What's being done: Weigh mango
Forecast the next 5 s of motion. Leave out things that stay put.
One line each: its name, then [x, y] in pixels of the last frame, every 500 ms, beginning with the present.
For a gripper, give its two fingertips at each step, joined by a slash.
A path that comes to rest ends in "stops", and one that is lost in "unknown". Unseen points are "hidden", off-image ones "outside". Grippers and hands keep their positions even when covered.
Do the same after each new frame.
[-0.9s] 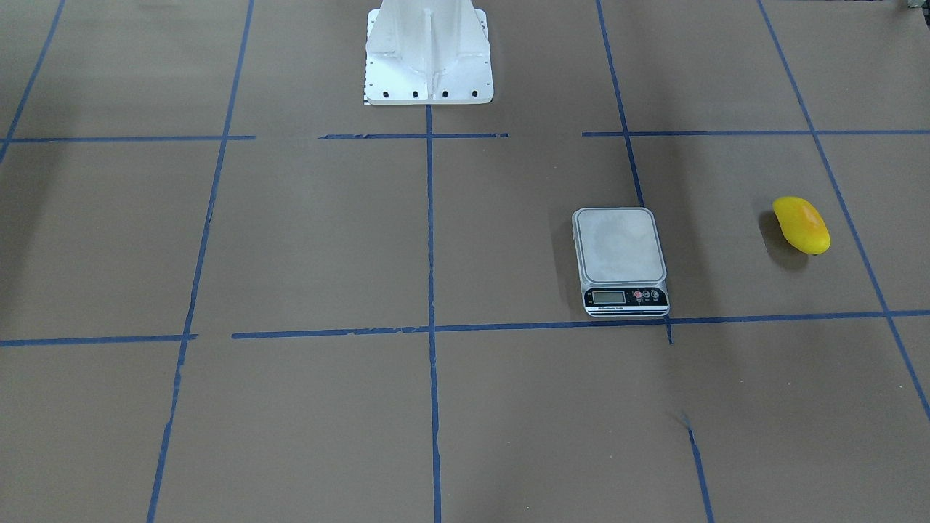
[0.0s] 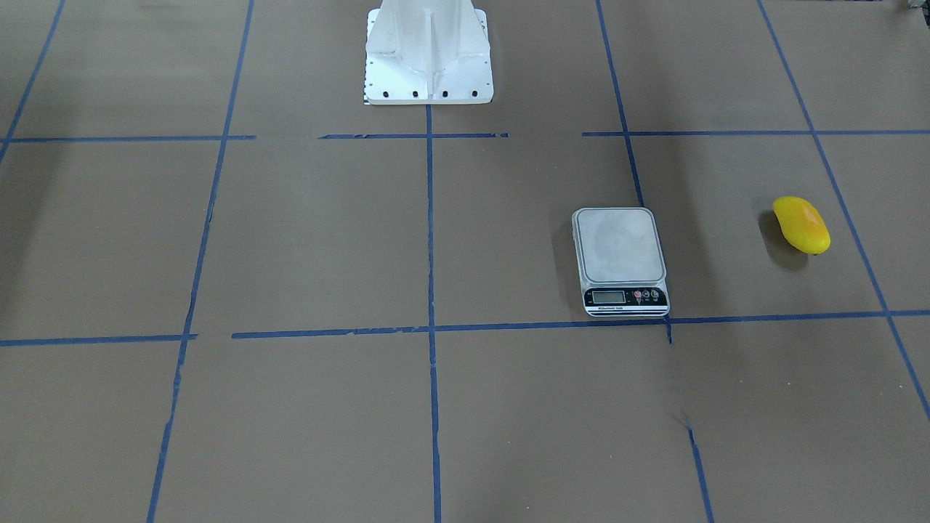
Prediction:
yellow mango: [802, 225] [802, 225] [802, 225] [796, 225] [763, 226] [681, 231] [628, 234] stops
black robot gripper: outside outside outside [783, 228]/[792, 216] [750, 232]/[760, 219] [669, 237]/[677, 223] [640, 238]/[647, 223] [707, 234]/[714, 217] [775, 230]/[782, 211] [817, 228]/[824, 208] outside

